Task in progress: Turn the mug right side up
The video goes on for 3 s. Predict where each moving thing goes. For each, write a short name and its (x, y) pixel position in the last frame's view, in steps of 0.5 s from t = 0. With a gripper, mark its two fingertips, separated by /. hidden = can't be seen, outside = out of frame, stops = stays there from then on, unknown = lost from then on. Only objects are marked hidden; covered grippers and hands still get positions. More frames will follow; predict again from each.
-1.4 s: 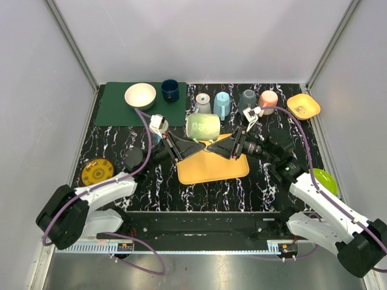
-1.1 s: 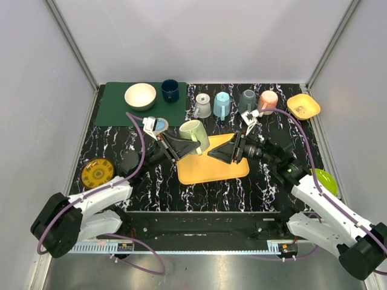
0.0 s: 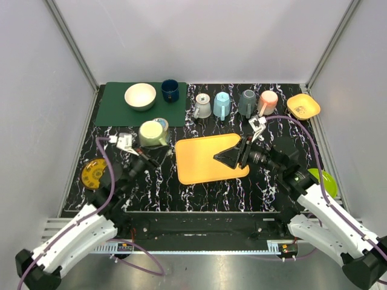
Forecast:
light green mug: (152, 134) (129, 141) stops
robot's left gripper: (169, 144)/(169, 145) (145, 148)/(145, 148) (143, 148)/(143, 147) (144, 145)/(144, 144) (144, 148)/(148, 144) (138, 147)/(147, 139) (149, 162)/(168, 154)
robot's right gripper: (214, 156)/(219, 153) (217, 159)/(222, 156) (218, 160)/(223, 156) (218, 161)/(223, 158) (218, 161)/(224, 157) (218, 162)/(224, 159) (220, 149)/(228, 147)

